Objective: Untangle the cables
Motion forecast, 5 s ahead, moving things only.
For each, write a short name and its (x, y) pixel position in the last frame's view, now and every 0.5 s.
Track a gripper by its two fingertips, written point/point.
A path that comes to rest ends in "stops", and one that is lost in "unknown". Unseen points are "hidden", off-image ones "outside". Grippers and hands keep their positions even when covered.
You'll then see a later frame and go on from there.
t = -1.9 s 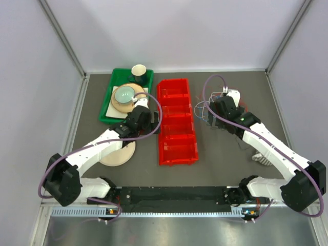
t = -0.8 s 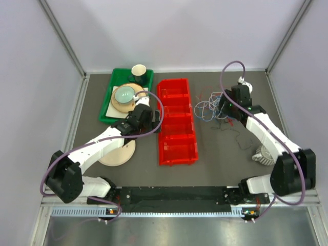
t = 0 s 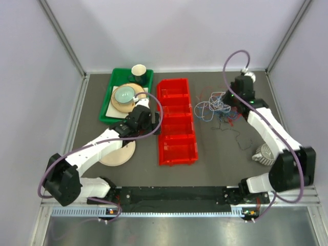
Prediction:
white cable: (219, 100) (221, 89) (222, 77) (222, 75) (223, 75) (222, 75) (218, 73) (210, 71) (189, 73) (178, 77) (175, 82)
robot's left gripper: (143, 128)/(160, 128) (152, 125)/(169, 128) (185, 110)/(198, 117) (206, 102)/(219, 109) (221, 97)/(221, 97) (216, 84)/(216, 84) (212, 52)/(212, 52) (196, 40)/(196, 40) (179, 49)/(179, 49) (172, 58)/(172, 58) (169, 75)/(169, 75)
robot's right gripper: (224, 96)/(224, 96) (240, 48)/(240, 48) (231, 58)/(231, 58) (232, 59)/(232, 59) (233, 62)/(233, 62) (241, 68)/(241, 68) (234, 70)/(234, 70) (218, 74)/(218, 74) (199, 70)/(199, 70) (186, 65)/(186, 65) (183, 76)/(183, 76)

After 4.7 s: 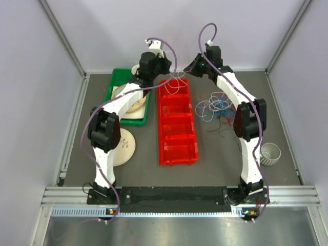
white cable: (175, 80) (175, 83) (176, 86) (175, 87) stops
robot's left gripper: (171, 62)/(171, 62) (169, 76)/(169, 76) (170, 80)/(170, 80) (173, 89)/(174, 89) (168, 84)/(177, 85) (168, 69)/(180, 70) (161, 87)/(171, 87) (155, 89)/(164, 90) (153, 90)/(162, 90) (155, 92)/(162, 92) (158, 92)/(159, 92)
robot's right gripper: (184, 70)/(184, 70) (180, 76)/(185, 79) (190, 73)/(198, 77) (215, 85)/(224, 90) (217, 88)/(227, 94) (216, 94)/(226, 100) (215, 96)/(224, 102) (213, 97)/(223, 103) stops

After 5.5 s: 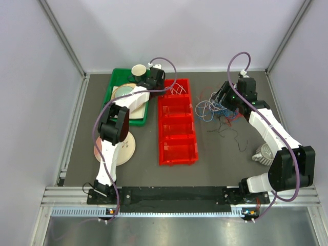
white cable: (214, 104) (214, 104) (214, 104) (213, 104) (214, 97) (215, 89) (216, 90) (217, 91) (216, 84) (213, 78) (210, 75)
white cable: (218, 103) (218, 103) (218, 103) (217, 104) (218, 102) (218, 100) (218, 100) (218, 100) (215, 103) (213, 105) (212, 105)
robot's left gripper: (162, 92)/(162, 92) (165, 89)/(167, 89) (159, 89)/(171, 90) (154, 75)/(168, 75) (167, 88)/(179, 89) (187, 102)/(195, 107) (200, 94)/(210, 102) (210, 92)/(210, 92) (209, 72)/(209, 72) (206, 63)/(206, 63) (201, 52)/(201, 52)
robot's right gripper: (213, 98)/(221, 103) (214, 98)/(223, 103) (208, 103)/(219, 107) (203, 105)/(203, 105) (213, 65)/(213, 65) (217, 60)/(217, 60) (216, 61)/(216, 61) (221, 63)/(221, 63) (220, 78)/(234, 86) (216, 104)/(226, 109) (209, 99)/(221, 104)

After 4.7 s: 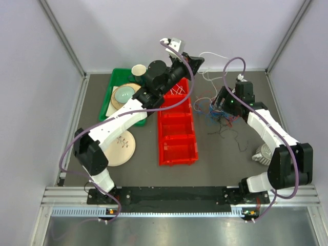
white cable: (212, 77) (209, 73) (207, 71) (207, 59) (194, 48) (183, 38) (185, 47) (182, 58) (178, 69) (176, 79) (176, 85)
robot's left gripper: (203, 59)/(203, 59) (202, 52)/(202, 52) (200, 51)/(200, 51) (196, 41)/(196, 41) (188, 28)/(188, 28) (178, 17)/(178, 17) (174, 25)/(174, 25) (176, 38)/(176, 38) (174, 53)/(174, 53) (170, 73)/(170, 73) (174, 83)/(174, 83)
robot's right gripper: (213, 104)/(225, 109) (208, 91)/(219, 96) (201, 88)/(210, 92) (201, 99)/(211, 103) (199, 101)/(211, 104) (200, 105)/(210, 109) (203, 107)/(214, 112) (214, 98)/(226, 105) (217, 100)/(230, 107) (217, 103)/(229, 110) (216, 103)/(228, 110)

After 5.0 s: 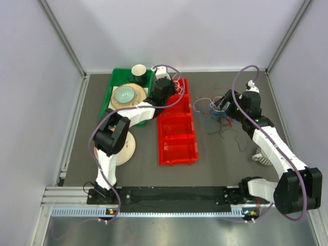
robot's left gripper: (174, 83)/(174, 83) (175, 88)/(178, 88) (172, 83)/(184, 82) (165, 75)/(182, 74) (158, 85)/(170, 82) (157, 87)/(164, 85) (158, 88)/(161, 87) (159, 87)/(159, 87) (168, 86)/(168, 86) (171, 88)/(173, 88) (170, 83)/(185, 85)
robot's right gripper: (216, 103)/(228, 110) (216, 103)/(228, 110) (216, 103)/(228, 110) (215, 103)/(227, 110) (214, 104)/(226, 111) (213, 105)/(225, 112) (212, 106)/(224, 113) stops

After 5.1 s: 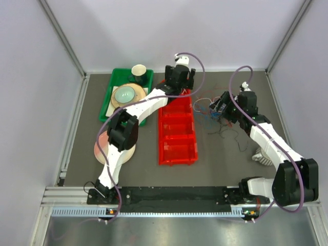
white cable: (212, 105) (212, 105) (213, 105) (217, 102) (238, 86) (246, 79) (243, 80) (243, 79) (243, 78) (234, 75) (225, 74)
robot's left gripper: (171, 78)/(188, 80) (163, 82)/(180, 83) (163, 100)/(180, 99) (162, 102)/(178, 101) (161, 100)/(178, 98) (168, 99)/(183, 100) (200, 107)/(211, 115) (214, 98)/(226, 105) (224, 100)/(224, 100) (220, 72)/(220, 72) (204, 60)/(204, 60)
robot's right gripper: (211, 106)/(222, 113) (218, 104)/(231, 111) (221, 93)/(233, 100) (229, 100)/(229, 100) (263, 54)/(263, 54) (270, 48)/(270, 48) (261, 55)/(261, 55) (259, 55)/(259, 55) (259, 55)/(259, 55) (258, 65)/(258, 65) (237, 69)/(237, 69)

